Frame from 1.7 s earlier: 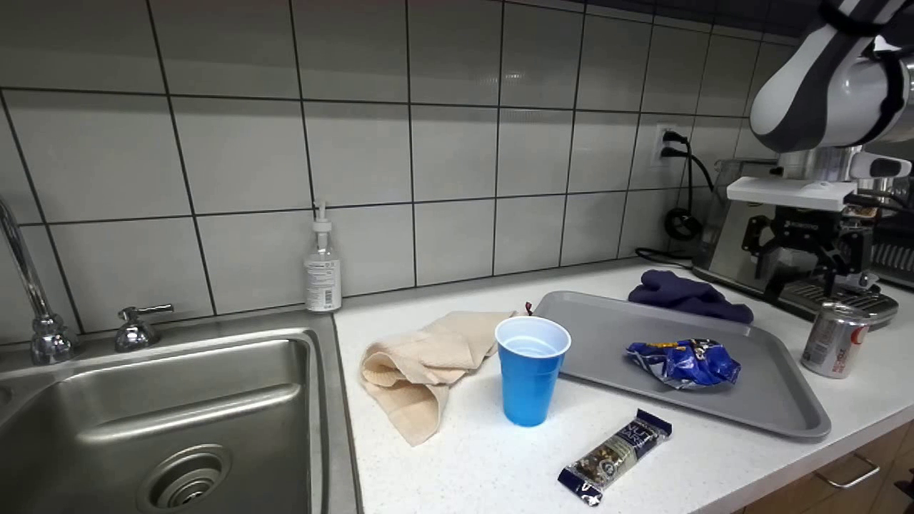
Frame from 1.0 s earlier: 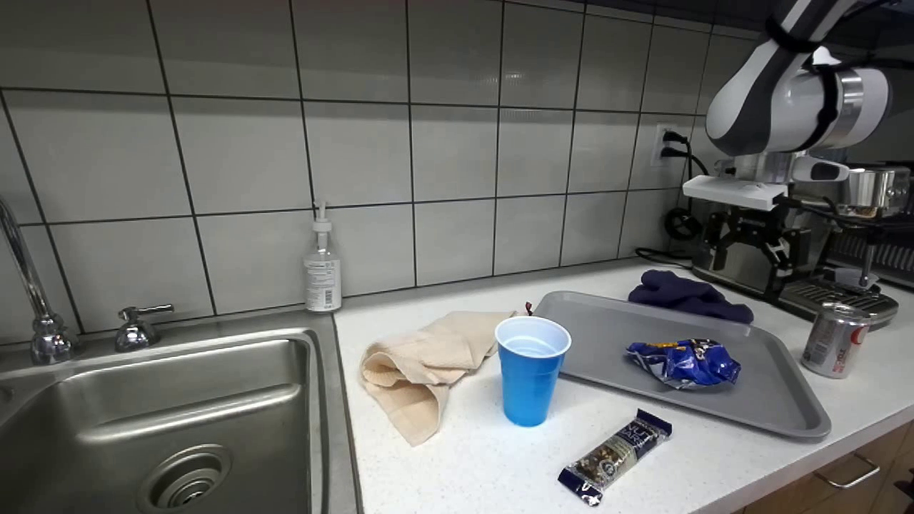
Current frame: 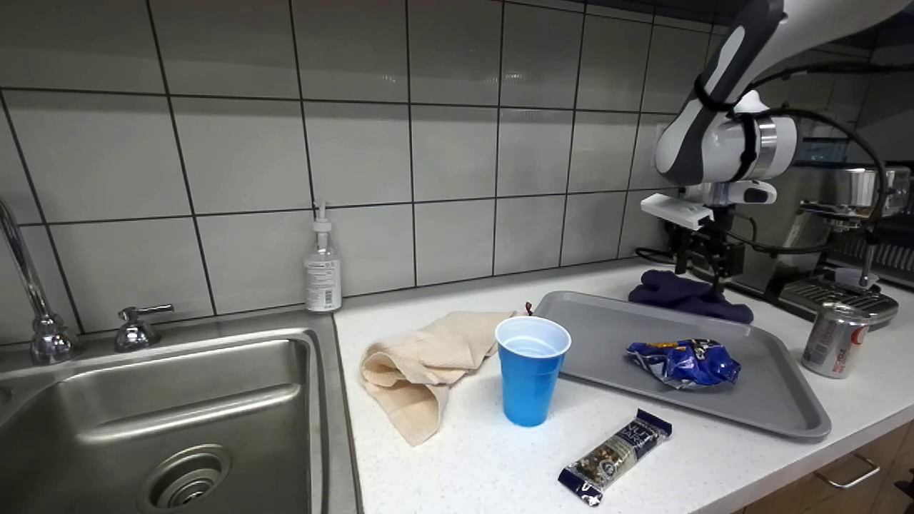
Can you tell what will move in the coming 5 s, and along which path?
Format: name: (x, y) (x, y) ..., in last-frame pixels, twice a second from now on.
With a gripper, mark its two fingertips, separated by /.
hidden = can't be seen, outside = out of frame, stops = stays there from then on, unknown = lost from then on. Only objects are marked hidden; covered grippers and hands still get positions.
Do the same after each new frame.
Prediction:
dark purple cloth: (687, 296) (687, 296) (687, 296) (687, 296) (687, 297) (685, 297) (684, 297) (680, 294) (680, 291) (673, 278) (676, 270)
gripper: (718, 292)/(681, 275) (713, 292)/(678, 274) (710, 292)/(675, 275) (699, 291)/(666, 272) (693, 300)/(660, 282) (688, 309)/(656, 291) (680, 309)/(657, 296) (671, 302)/(667, 299) (672, 295)/(667, 292) (668, 279)/(664, 276) (663, 266)/(658, 264)

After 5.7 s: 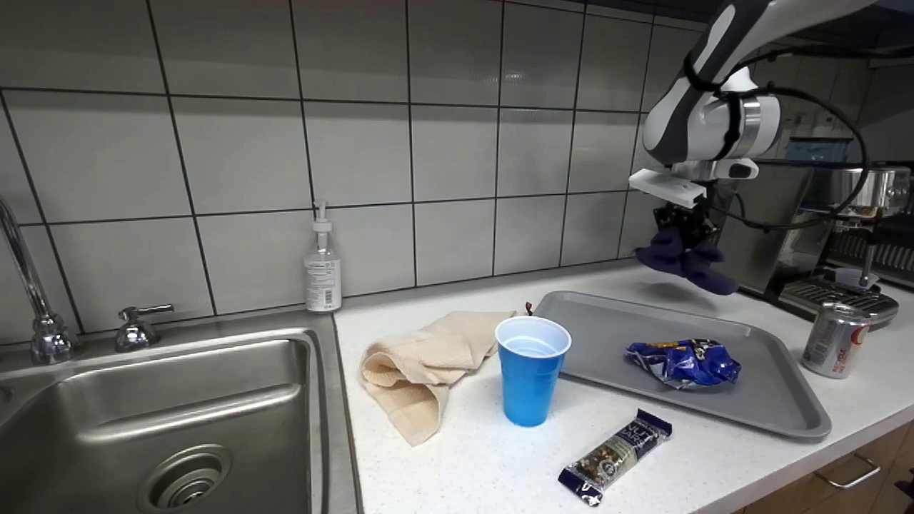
dark purple cloth: (684, 261) (708, 267) (716, 280) (723, 294) (730, 308) (730, 327) (732, 333) stops
gripper: (679, 261)/(674, 258) (701, 266)/(695, 264) (721, 274)/(715, 272) (730, 293)/(722, 292) (719, 306)/(712, 305) (719, 324)/(711, 323) (723, 335)/(710, 332) (741, 322)/(695, 313) (747, 297)/(689, 286) (740, 282)/(680, 273) (738, 277)/(673, 267)

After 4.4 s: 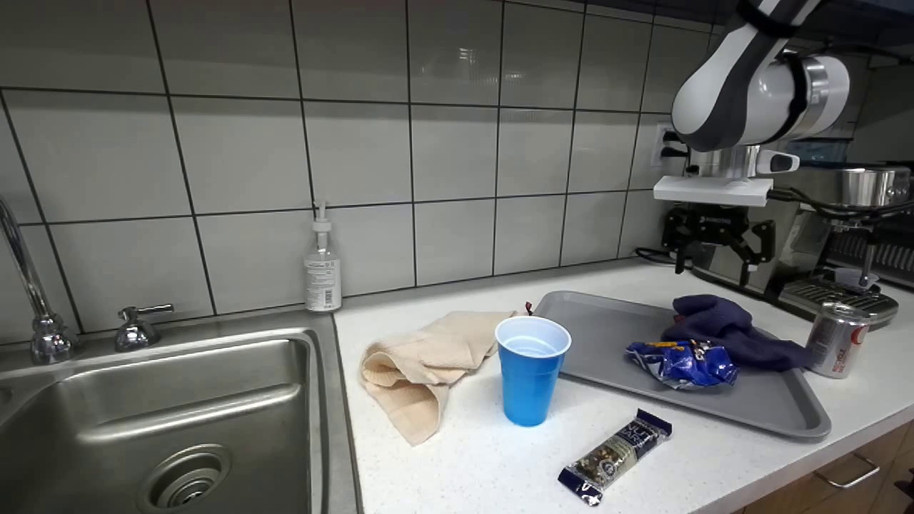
gripper: (742, 284)/(682, 274) (738, 277)/(674, 267) (739, 279)/(674, 270) (718, 277)/(654, 270) (689, 269)/(627, 265) (682, 273)/(623, 271) (678, 283)/(621, 284) (676, 292)/(623, 296) (664, 302)/(614, 310) (656, 311)/(607, 324) (645, 317)/(593, 330)

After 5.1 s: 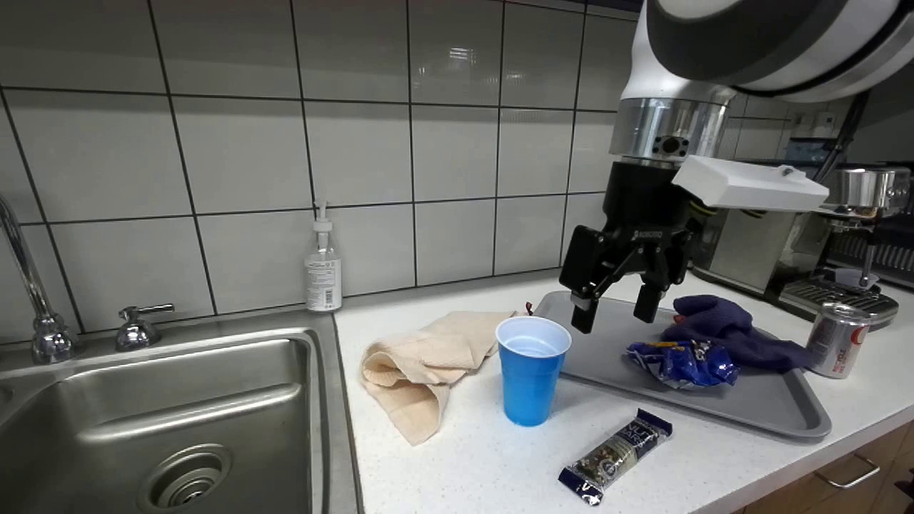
blue plastic cup: (530, 368) (530, 368) (530, 368) (530, 368) (532, 368) (535, 367) (529, 358) (531, 315) (547, 283) (568, 267) (578, 274)
gripper: (638, 318)/(584, 329) (603, 312)/(546, 319) (589, 318)/(532, 326) (592, 333)/(535, 345) (581, 345)/(551, 352) (565, 347)/(562, 348) (559, 339)/(556, 339) (557, 298)/(555, 297) (578, 268)/(575, 268) (596, 256)/(593, 256) (605, 264)/(602, 263)

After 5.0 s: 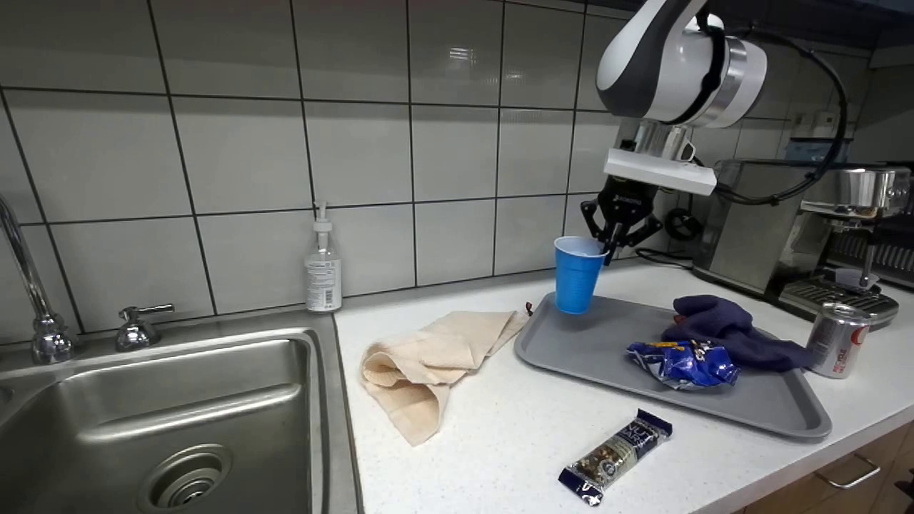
blue plastic cup: (578, 274) (585, 278) (593, 281) (596, 290) stops
gripper: (605, 264)/(602, 263) (612, 267)/(609, 267) (618, 272)/(616, 271) (624, 277)/(616, 276) (640, 278)/(603, 270) (652, 255)/(603, 244) (655, 250)/(604, 239) (669, 264)/(612, 256) (687, 276)/(625, 268) (687, 279)/(625, 272) (694, 303)/(627, 296)

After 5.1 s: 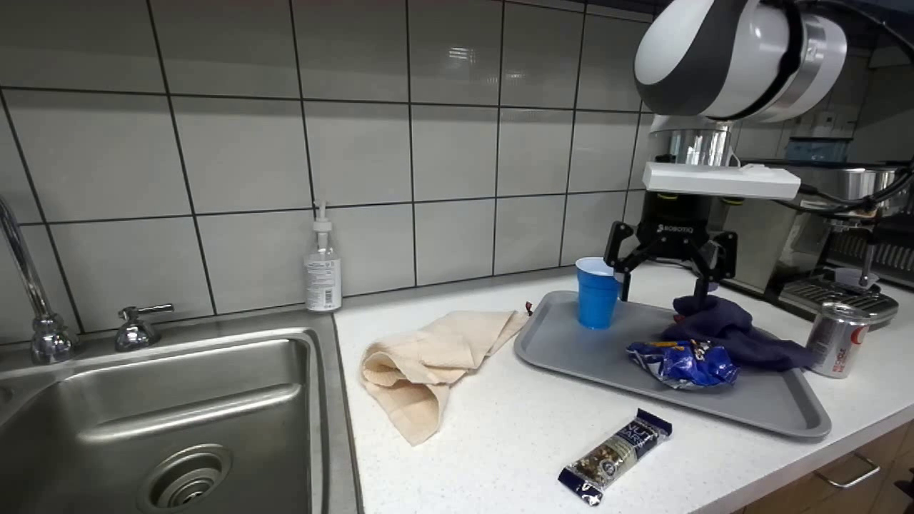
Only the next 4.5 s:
gripper: (694, 307)/(627, 301) (697, 338)/(621, 333) (692, 375)/(608, 368) (678, 390)/(593, 377) (671, 407)/(588, 389) (670, 430)/(589, 409) (672, 443)/(591, 422) (673, 451)/(593, 429) (655, 455)/(600, 440) (631, 448)/(607, 441)

